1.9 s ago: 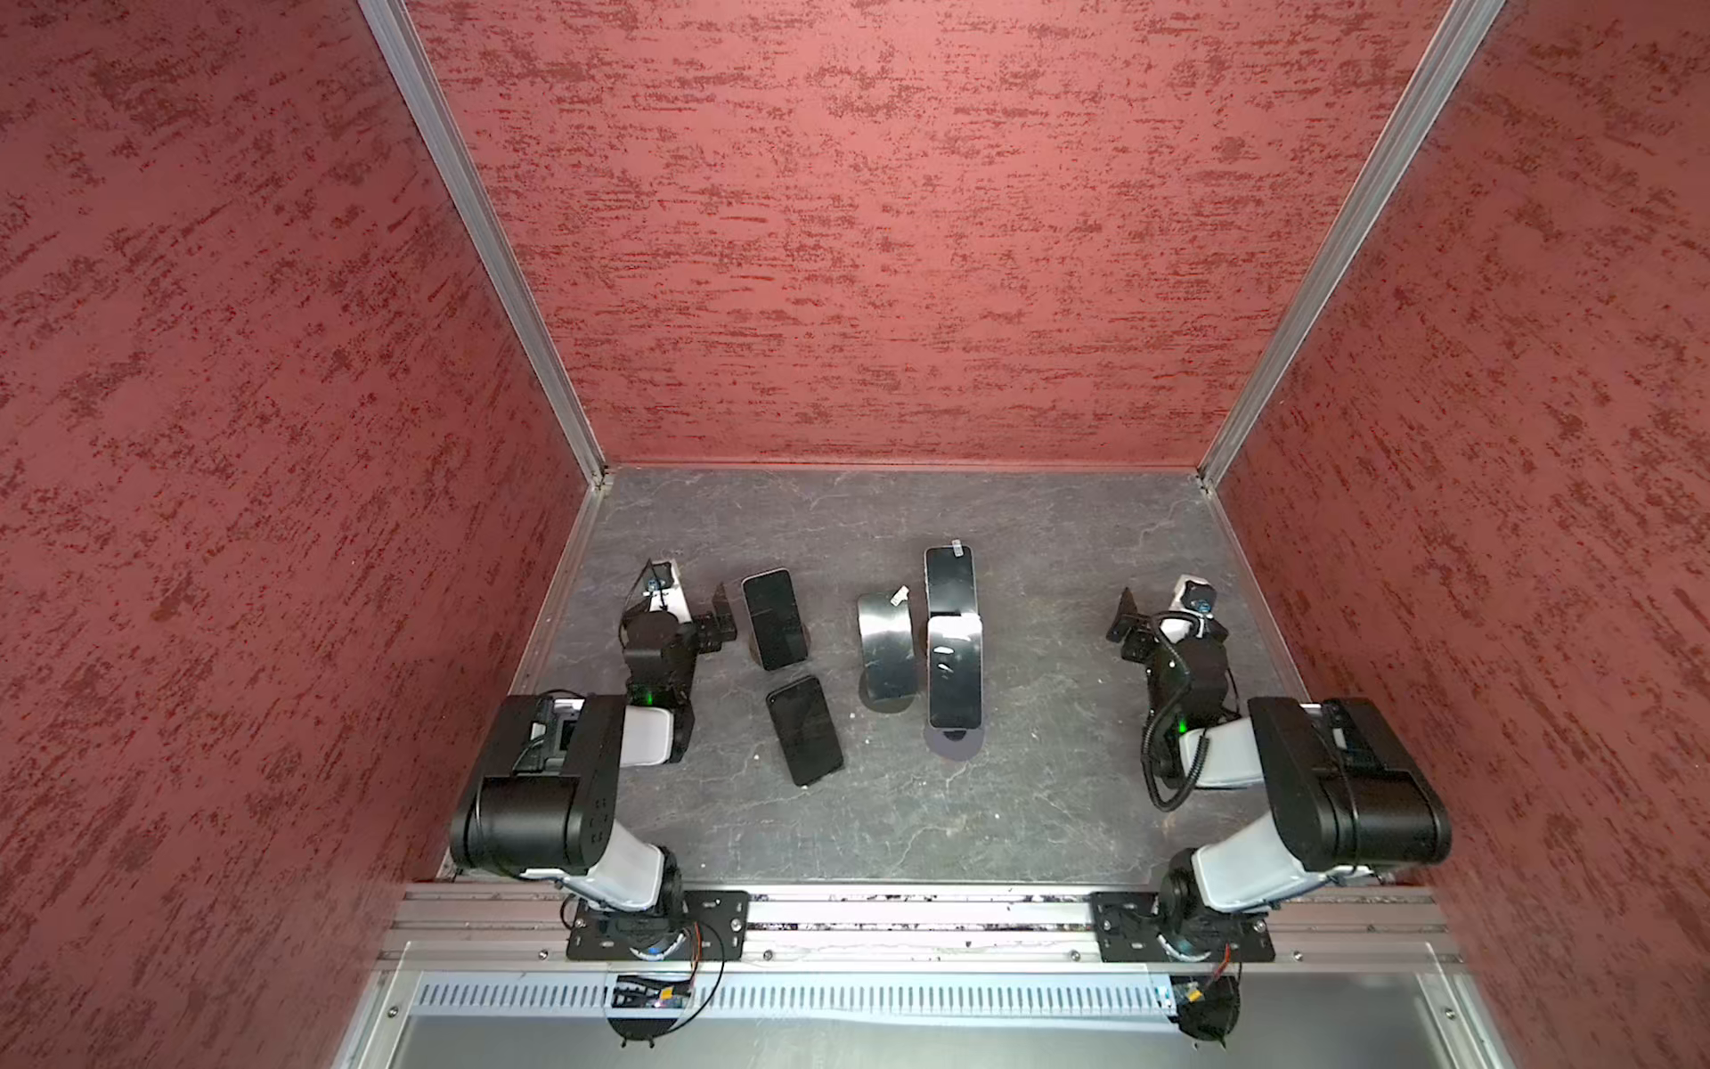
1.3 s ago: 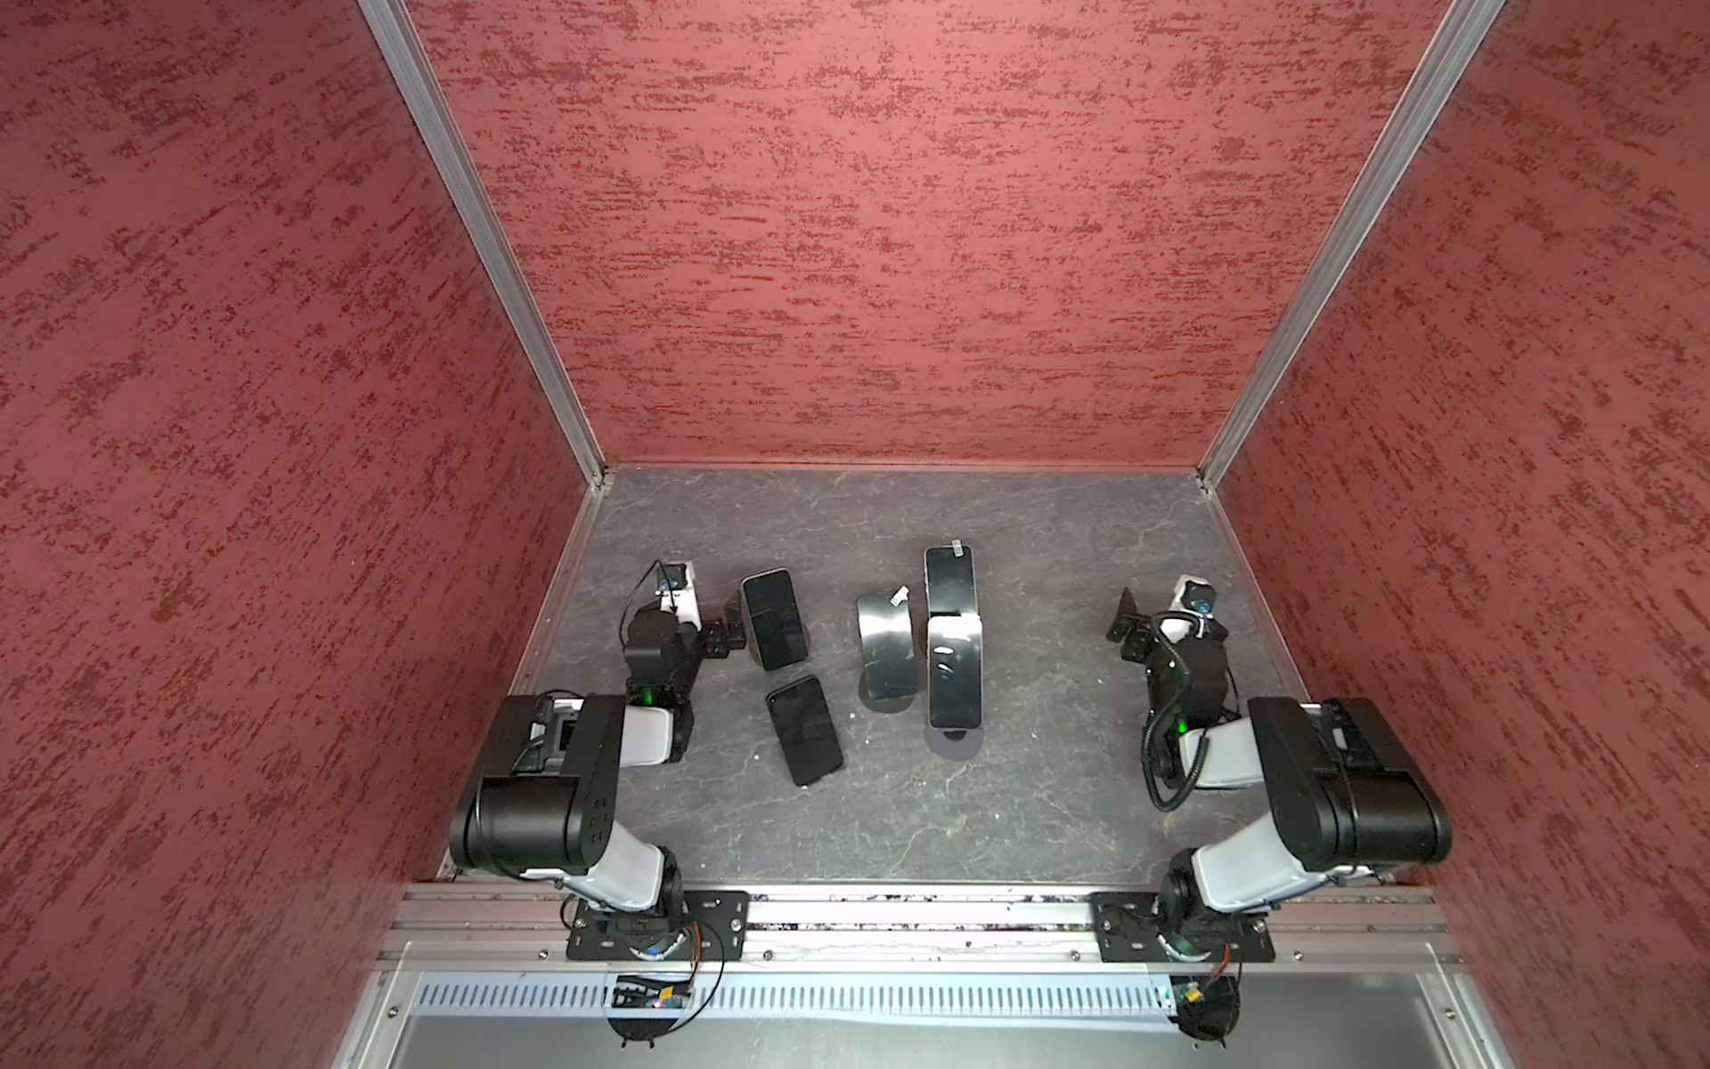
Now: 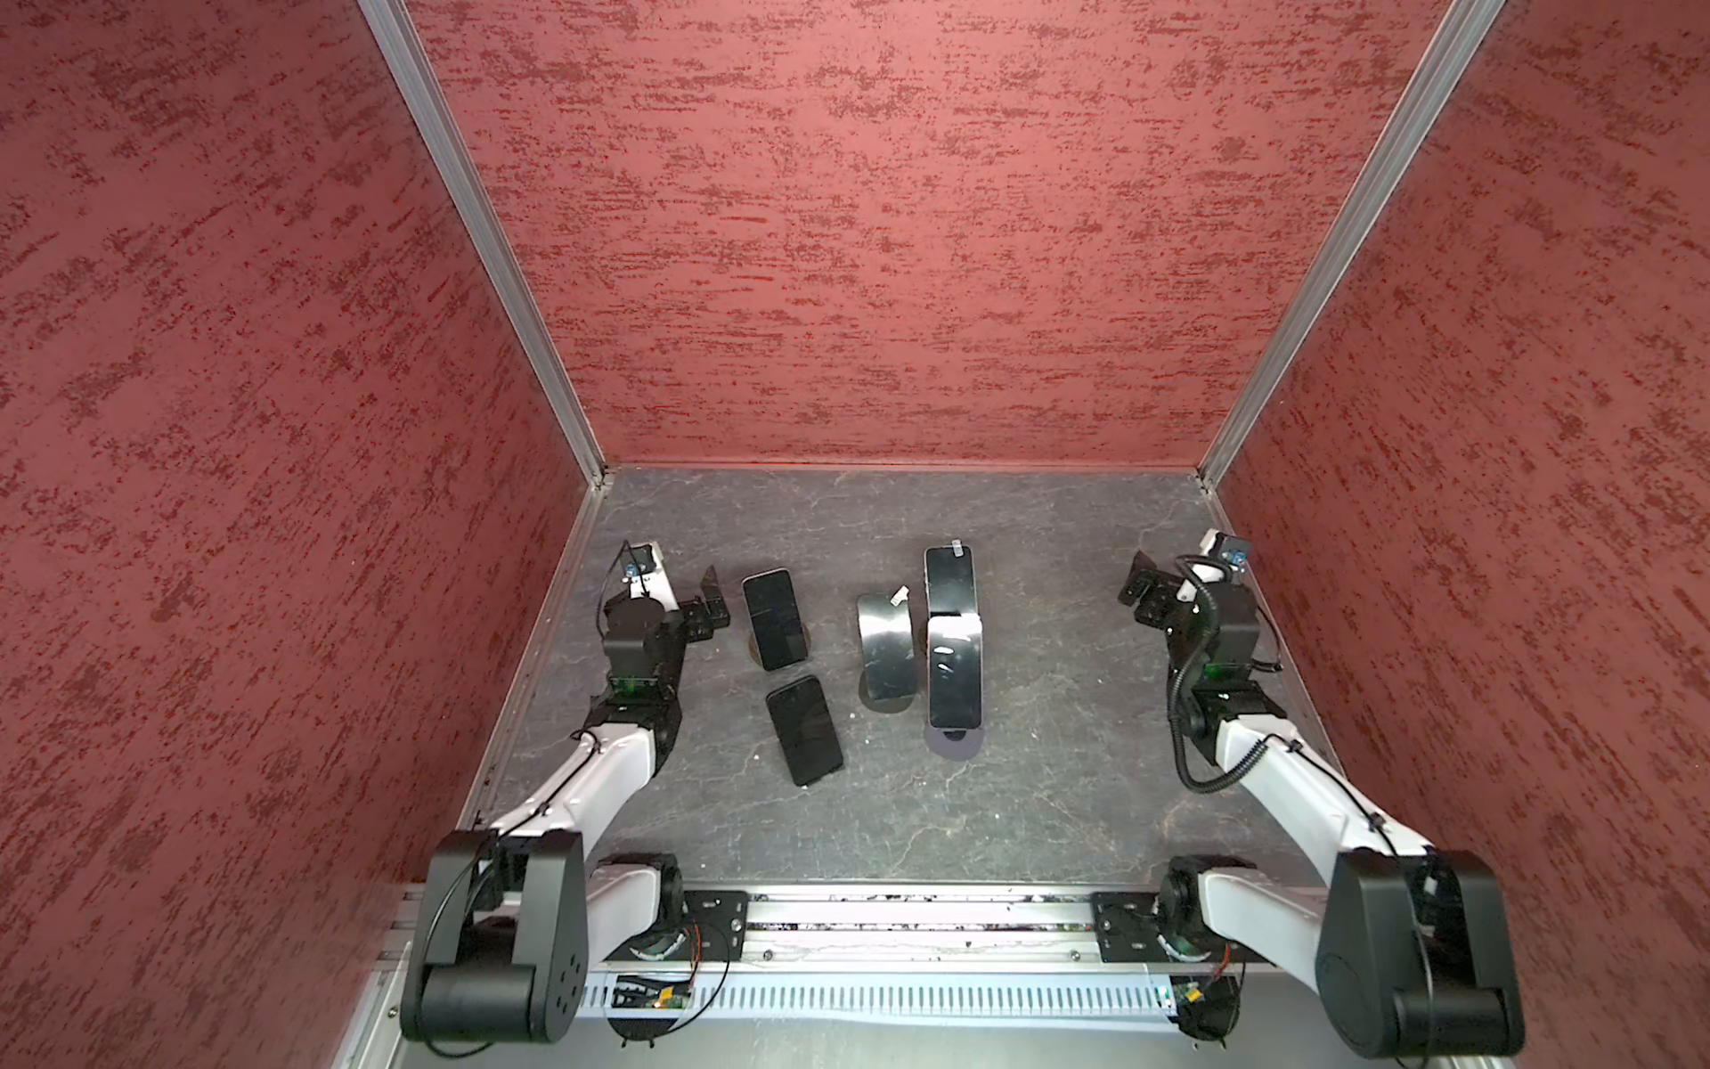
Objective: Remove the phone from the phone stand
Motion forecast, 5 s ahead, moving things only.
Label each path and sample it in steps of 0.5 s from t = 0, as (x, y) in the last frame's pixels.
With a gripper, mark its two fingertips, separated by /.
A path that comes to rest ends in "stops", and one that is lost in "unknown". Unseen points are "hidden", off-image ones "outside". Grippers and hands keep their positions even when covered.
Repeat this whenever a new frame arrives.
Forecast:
black phone: (954, 671) (954, 671) (954, 671) (954, 671) (954, 671) (954, 671) (954, 669) (955, 663) (996, 647) (1061, 641) (1046, 639)
robot's left gripper: (644, 581)/(711, 569) (659, 608)/(724, 588) (701, 618)/(765, 605) (734, 621)/(793, 613) (759, 620)/(814, 617) stops
robot's right gripper: (1136, 555)/(1202, 574) (1099, 564)/(1162, 589) (1012, 584)/(1079, 593) (951, 637)/(1017, 630) (924, 659)/(990, 649) (925, 664)/(992, 657) (930, 668)/(980, 666) (930, 662)/(980, 659) (969, 615)/(1022, 616) (1045, 630)/(1096, 637) (1031, 652)/(1079, 654)

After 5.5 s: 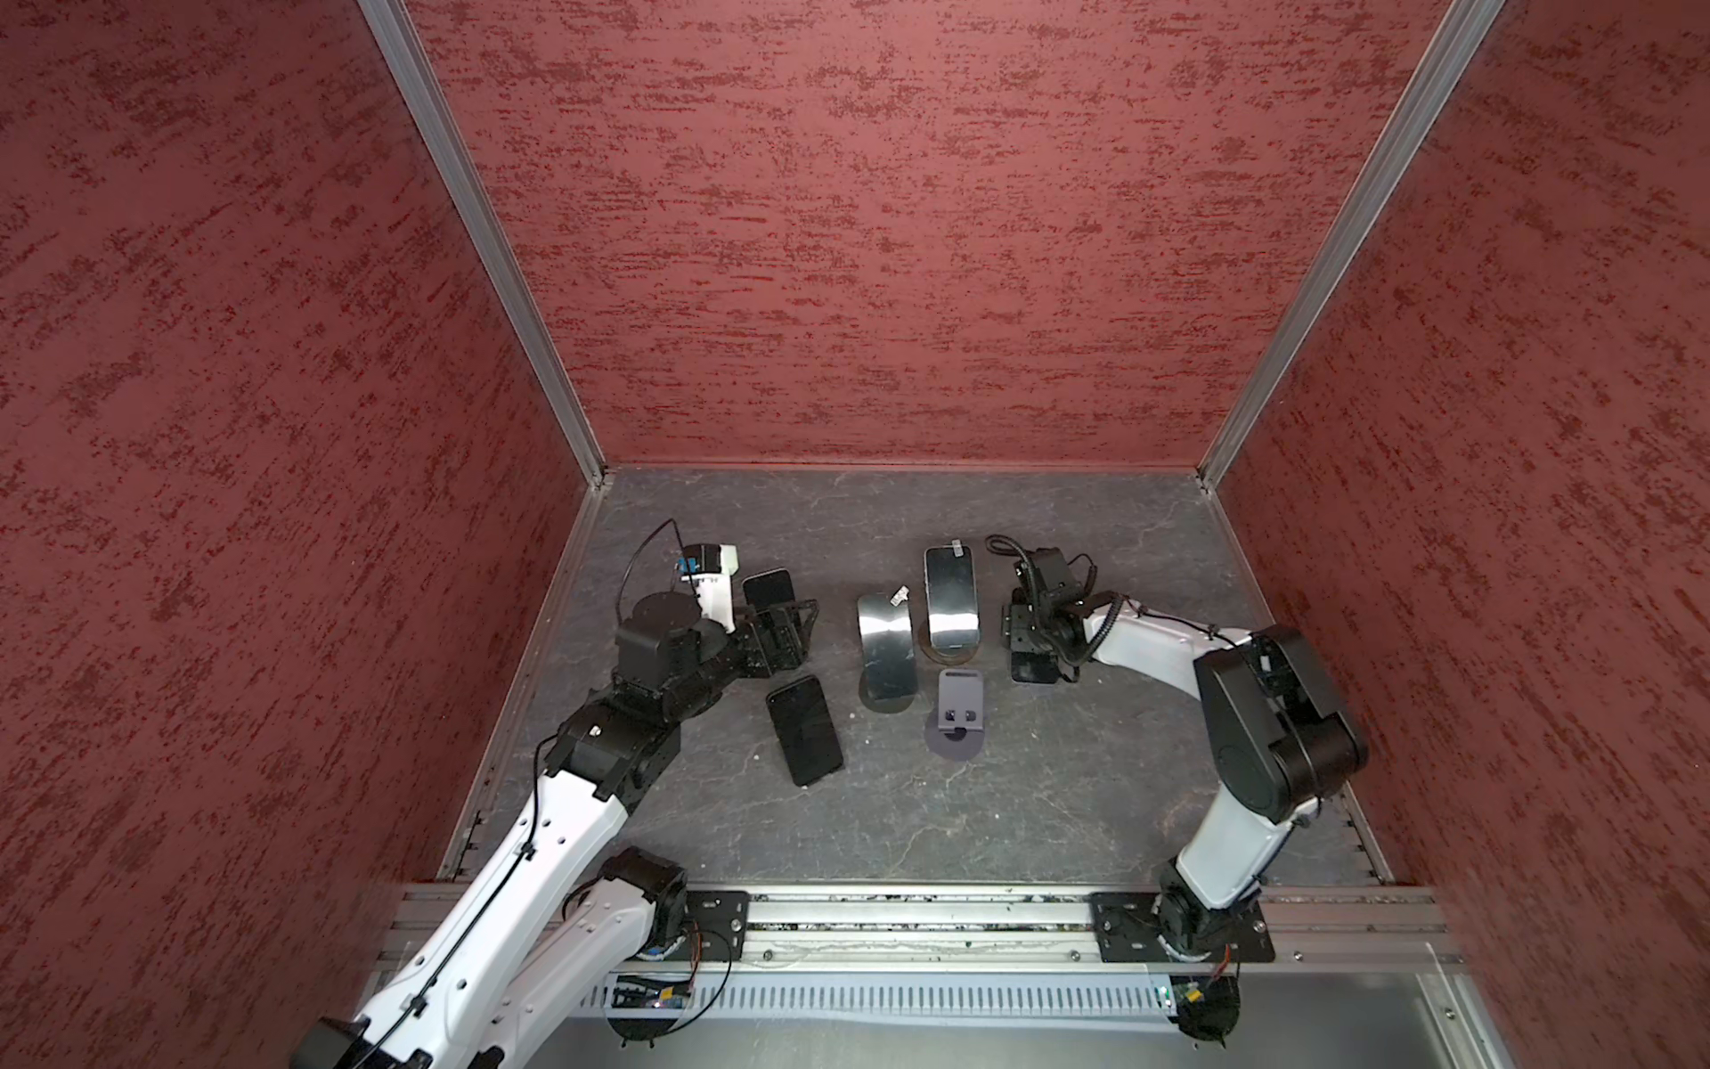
robot's right gripper: (1010, 629)/(1053, 631) (1000, 624)/(1042, 623) (999, 622)/(1040, 621) (995, 621)/(1042, 621) (1000, 603)/(1054, 606) (1022, 614)/(1087, 619) (1004, 635)/(1071, 634) (950, 678)/(1016, 671) (931, 687)/(995, 681) (931, 690)/(983, 687) (937, 689)/(977, 688)

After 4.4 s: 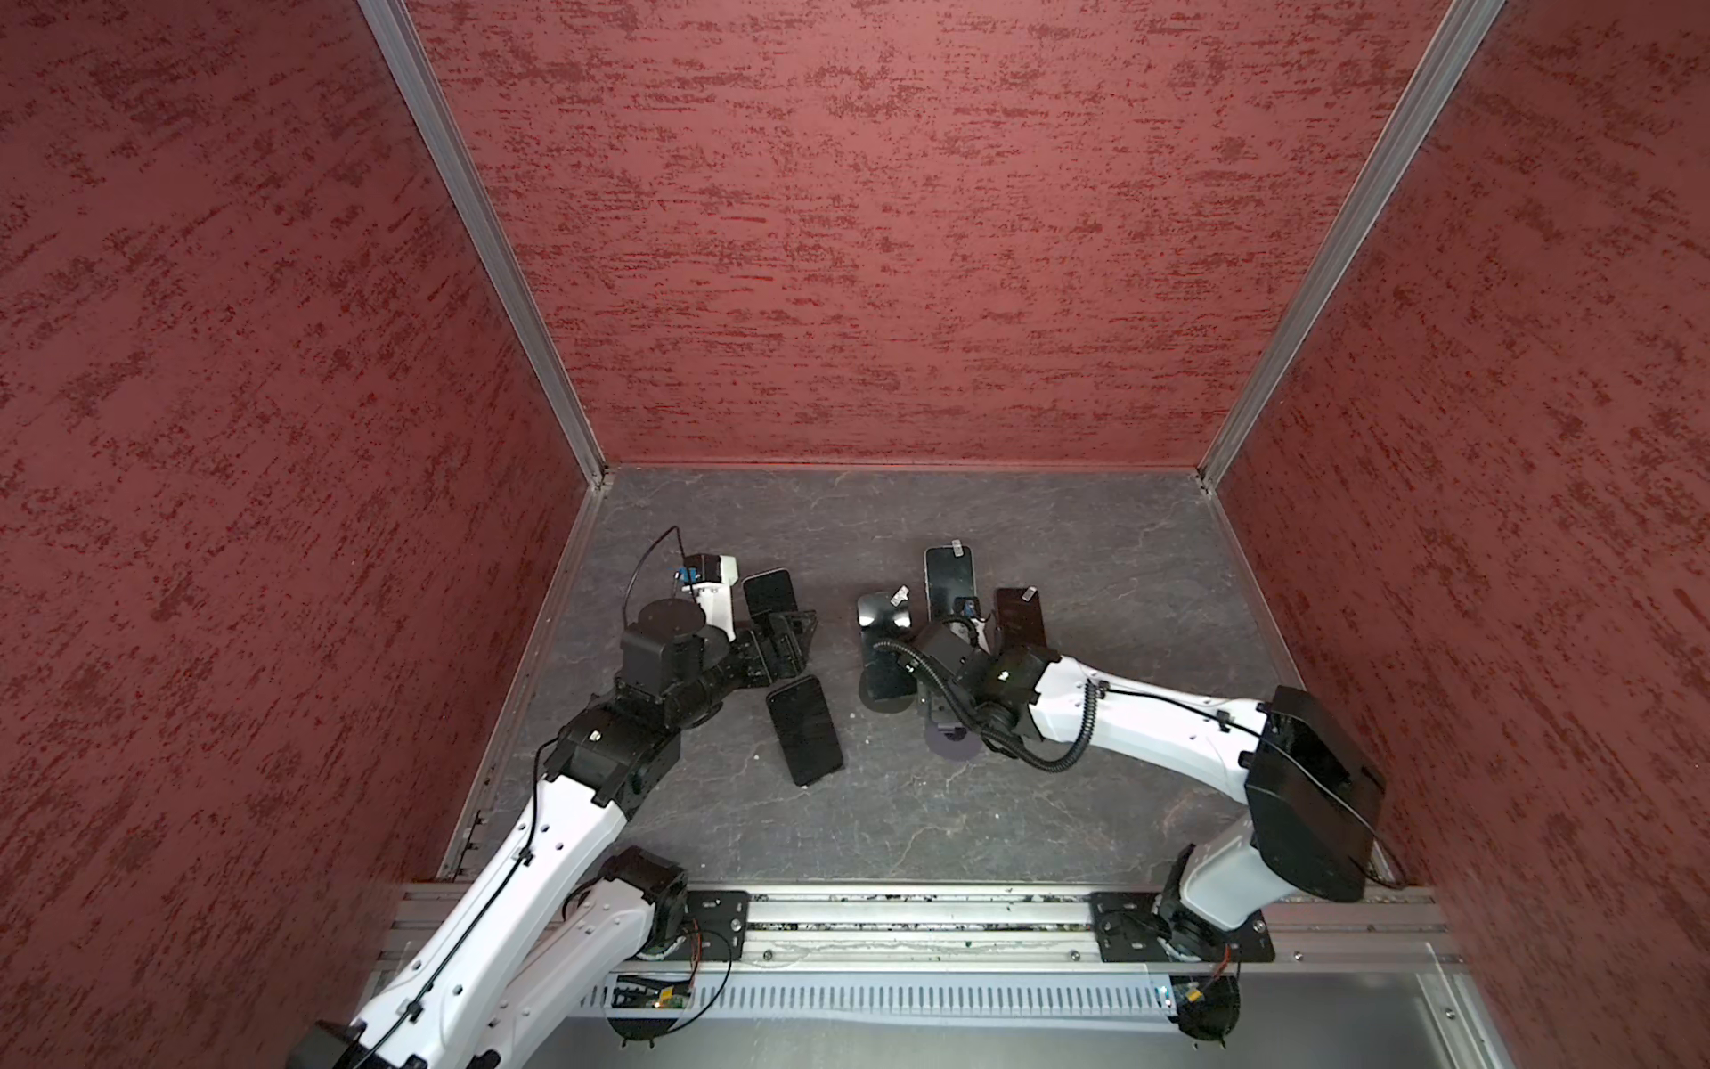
purple phone stand: (957, 714) (957, 711) (967, 698) (1024, 645) (1080, 606) (1090, 569) (1086, 553) stops
robot's right gripper: (928, 689)/(985, 685) (936, 690)/(976, 688) (945, 679)/(986, 676) (1013, 627)/(1055, 630) (1072, 589)/(1112, 597) (1085, 546)/(1122, 554) (1080, 529)/(1116, 536) (1072, 520)/(1107, 526) (1060, 522)/(1111, 531) (1073, 497)/(1132, 509) (1050, 520)/(1112, 529)

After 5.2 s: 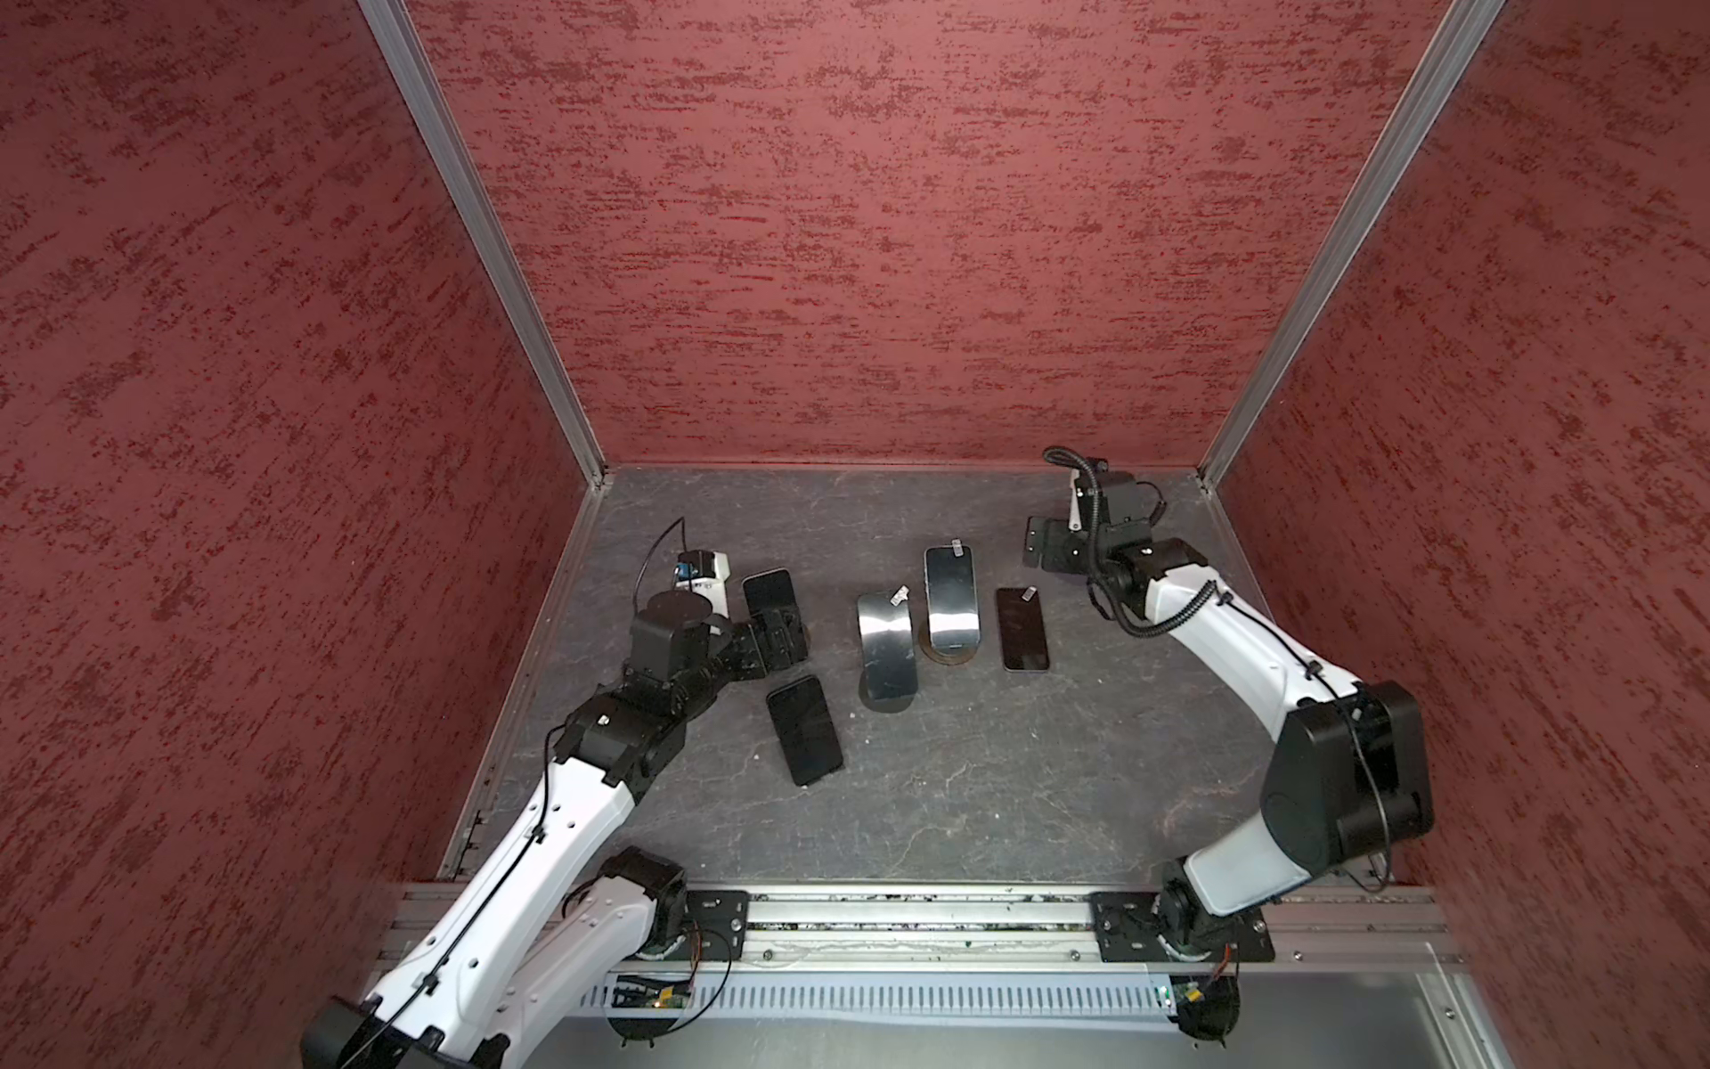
black phone: (951, 596) (951, 596) (951, 596) (951, 596) (951, 596) (951, 596) (951, 596) (952, 590) (954, 581) (990, 582) (1042, 605)
robot's left gripper: (733, 621)/(797, 613) (746, 622)/(809, 615) (781, 613)/(838, 612) (791, 616)/(847, 617) stops
robot's right gripper: (1029, 535)/(1091, 540) (999, 559)/(1061, 559) (952, 585)/(1011, 581) (925, 605)/(983, 598) (922, 609)/(980, 601) (925, 608)/(976, 602) (926, 608)/(970, 603) (927, 608)/(971, 603) (931, 594)/(976, 588) (965, 586)/(1011, 582) (1027, 619)/(1074, 621)

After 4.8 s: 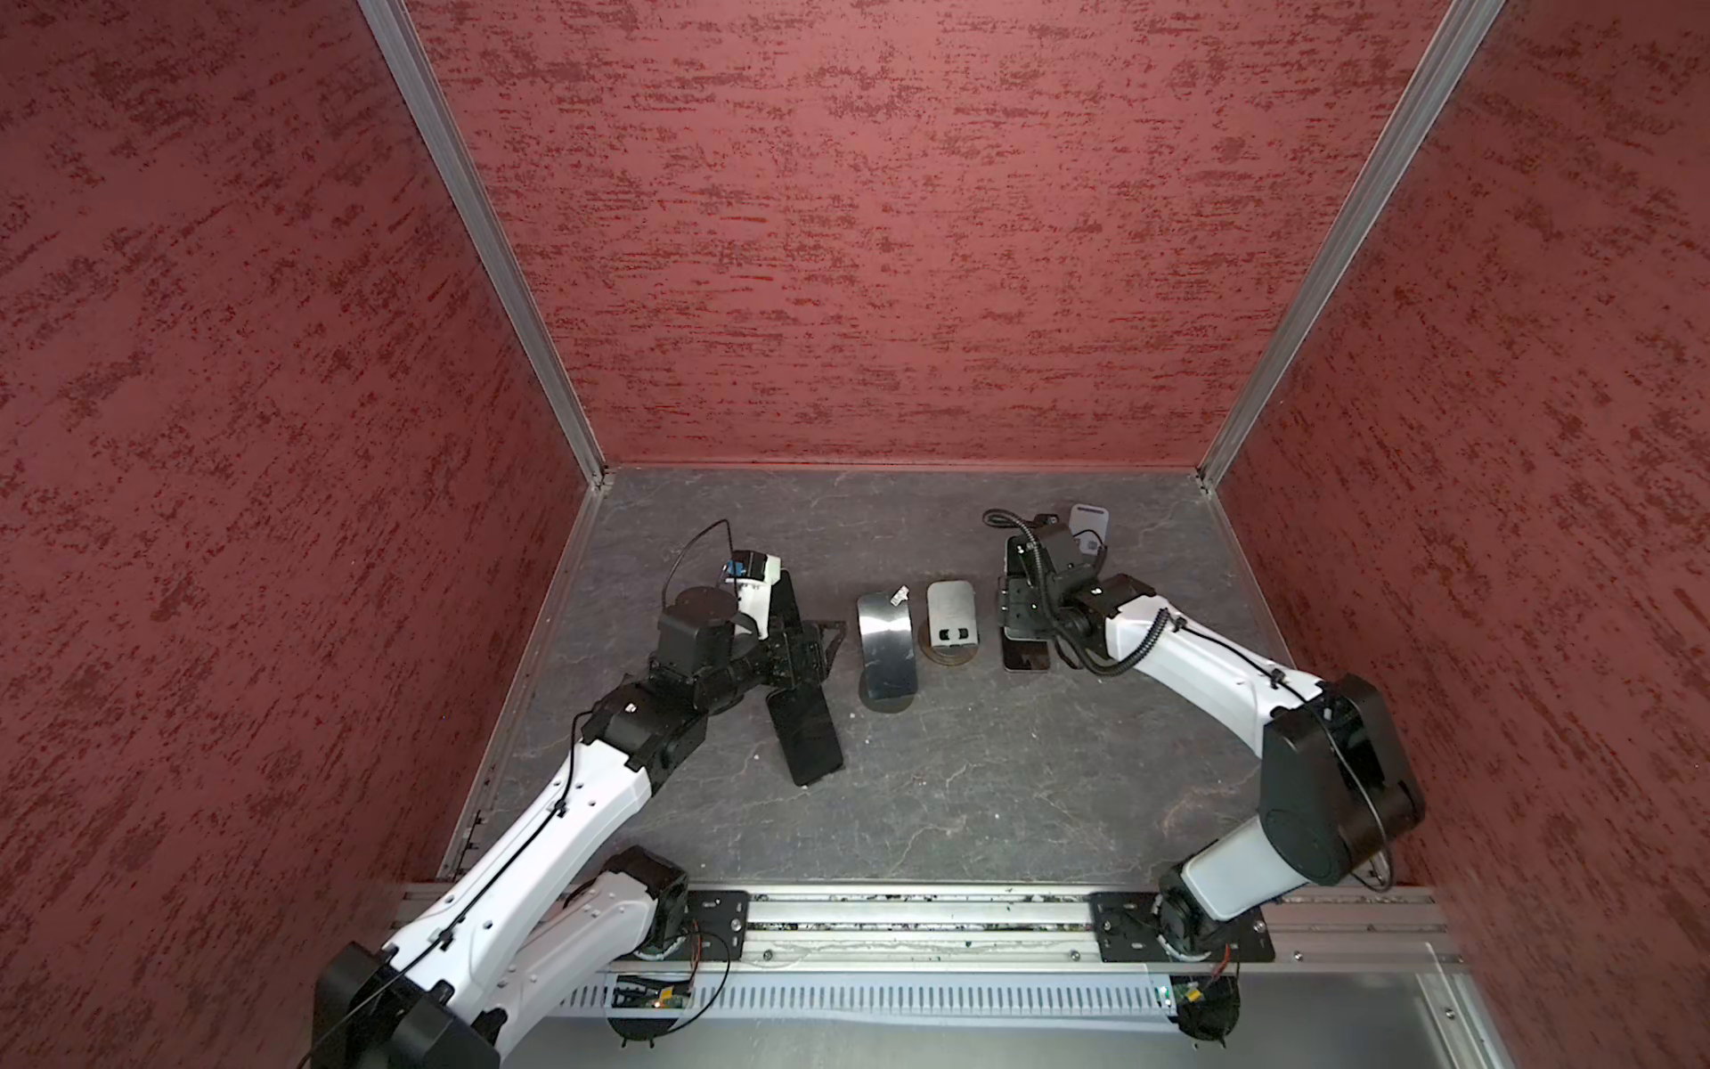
black phone: (1026, 588) (1060, 624) (1082, 638) (1091, 646) (1085, 642) (1079, 635) stops
robot's right gripper: (1004, 597)/(1050, 597) (1040, 637)/(1087, 640) (1063, 647)/(1111, 653) (1068, 653)/(1114, 659) (1062, 651)/(1107, 656) (1055, 641)/(1098, 642) (1048, 636)/(1091, 635) (1047, 634)/(1093, 634) (1046, 633)/(1094, 634) (1052, 621)/(1103, 625) (1050, 609)/(1102, 614)

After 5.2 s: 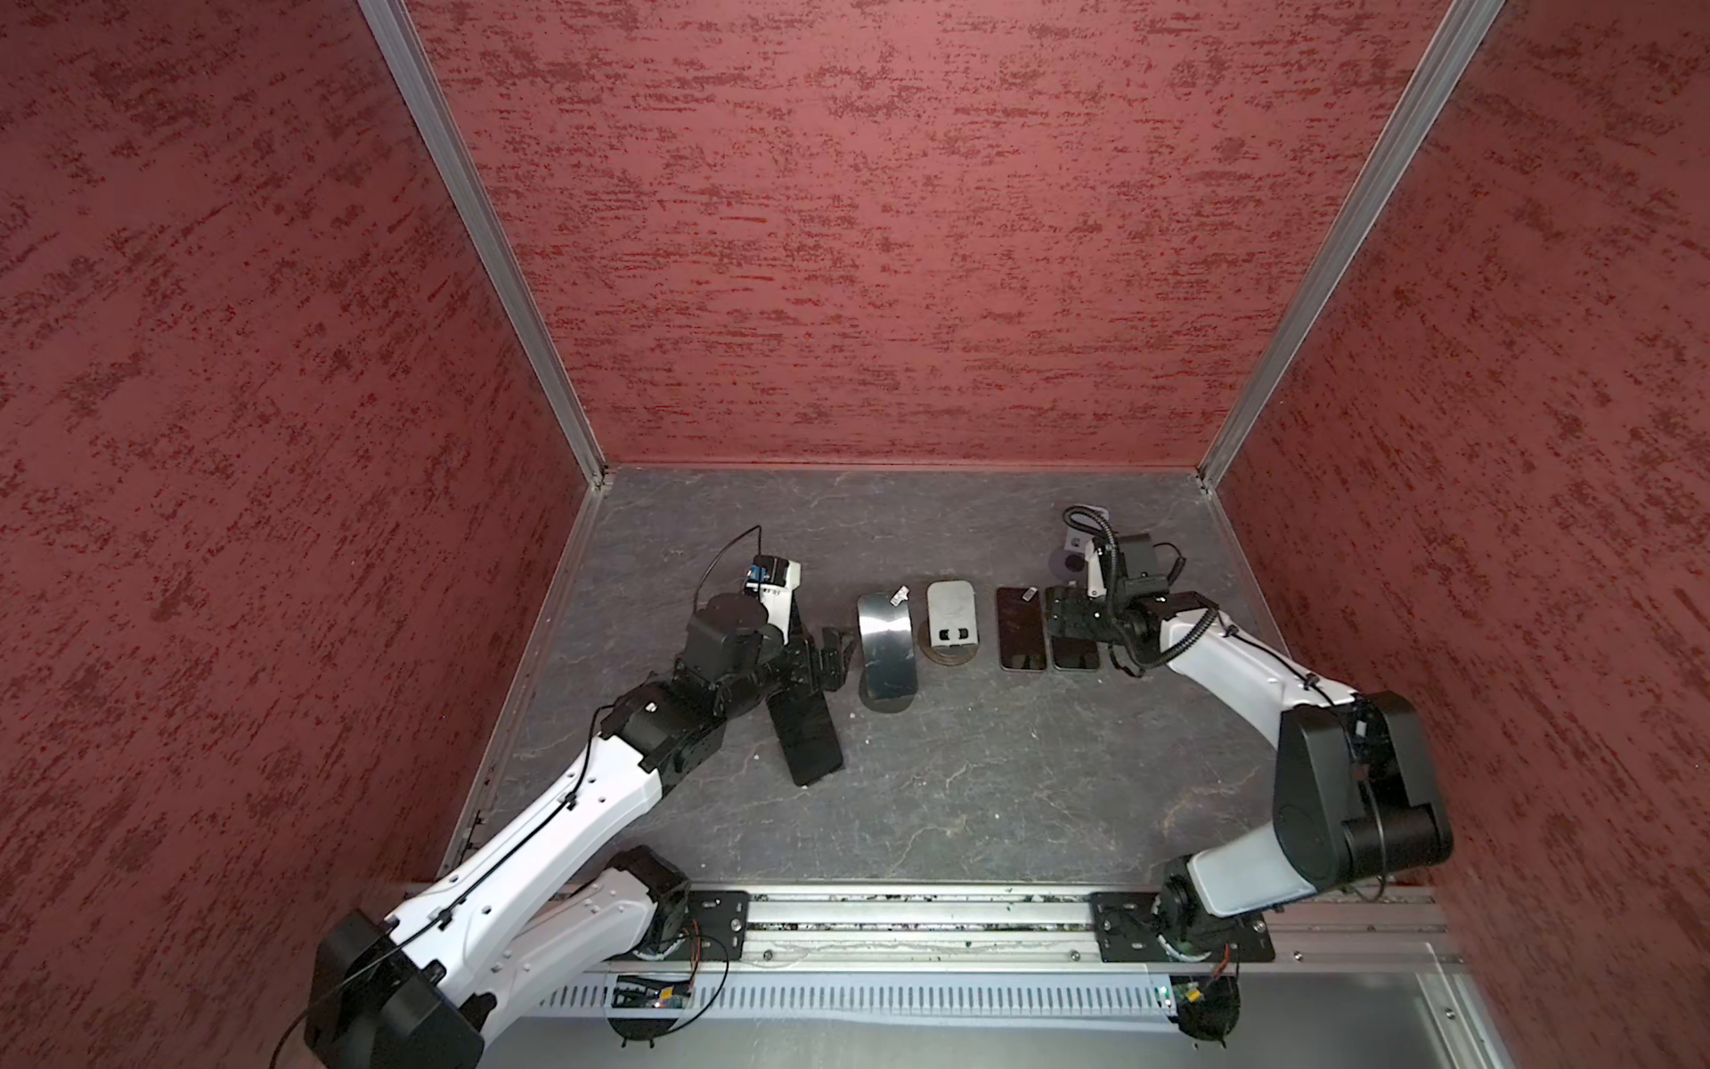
silver phone stand with round base: (951, 623) (951, 623) (951, 623) (951, 623) (951, 620) (951, 574) (988, 535) stops
robot's right gripper: (1045, 611)/(1096, 616) (989, 604)/(1041, 602) (931, 604)/(989, 594) (922, 608)/(977, 598) (928, 606)/(968, 598) (930, 553)/(970, 547) (971, 516)/(1009, 515) (974, 517)/(1011, 516) (973, 510)/(1016, 510) (970, 506)/(1024, 506) (960, 518)/(1017, 514)

